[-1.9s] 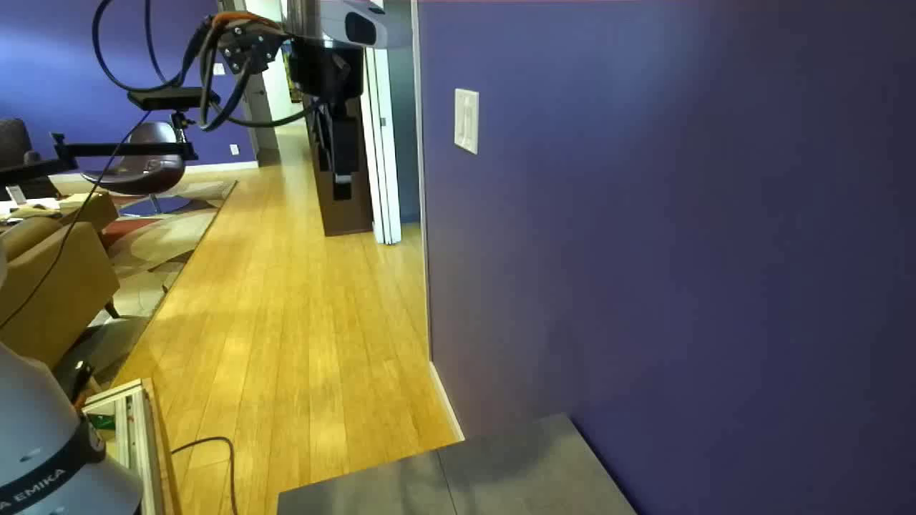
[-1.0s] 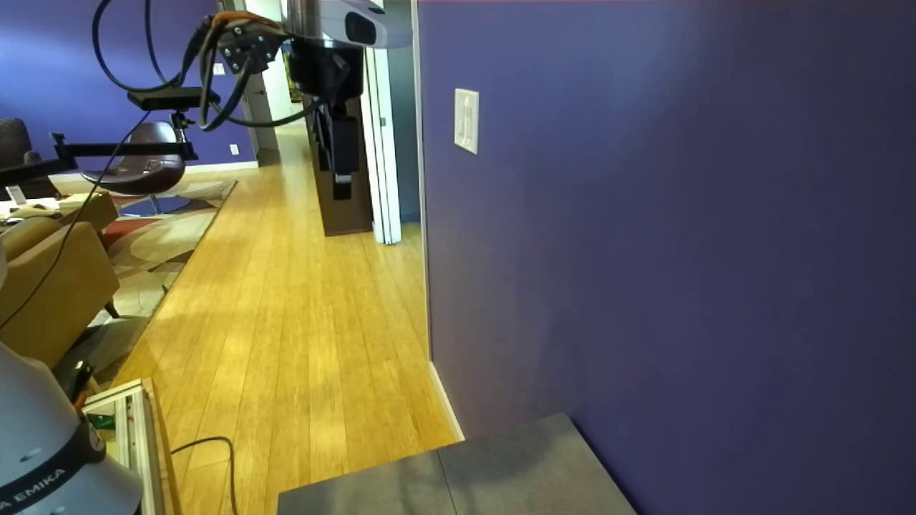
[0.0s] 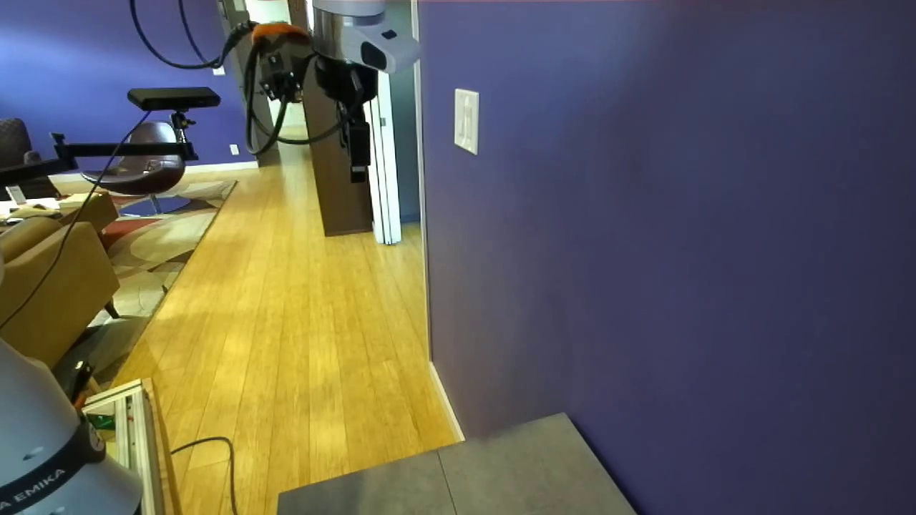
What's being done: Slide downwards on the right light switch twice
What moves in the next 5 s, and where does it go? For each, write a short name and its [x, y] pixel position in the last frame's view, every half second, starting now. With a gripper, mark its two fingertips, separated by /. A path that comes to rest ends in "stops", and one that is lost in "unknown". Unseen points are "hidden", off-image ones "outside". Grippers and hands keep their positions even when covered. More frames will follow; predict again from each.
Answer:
gripper: [359, 182]/[349, 150] [381, 162]/[378, 126] [395, 160]/[395, 120] [423, 163]/[422, 122] [438, 159]/[439, 117] [440, 159]/[442, 118] [451, 156]/[452, 116] [458, 160]/[461, 120] stops

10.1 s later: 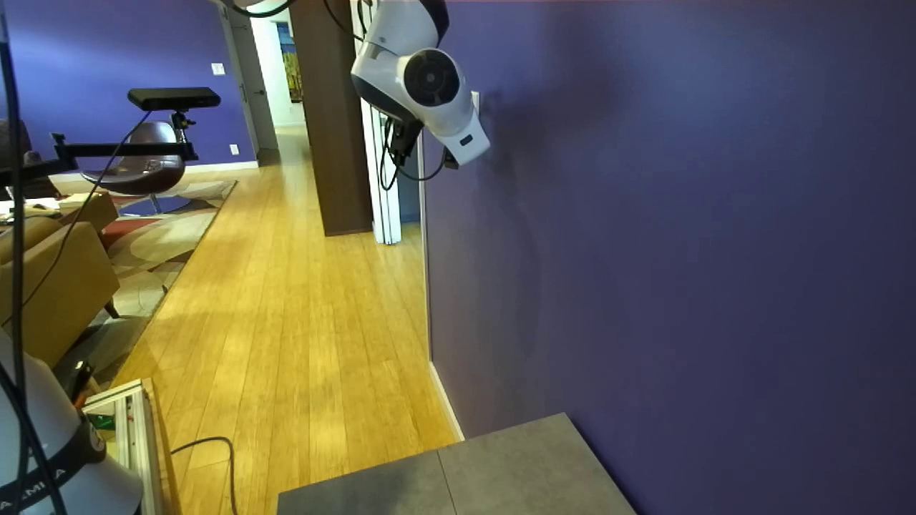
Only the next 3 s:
gripper: [457, 158]/[465, 118] [456, 162]/[465, 122] [456, 167]/[465, 129] [456, 160]/[464, 121] [436, 162]/[441, 123] [412, 161]/[412, 126] [395, 106]/[390, 82]

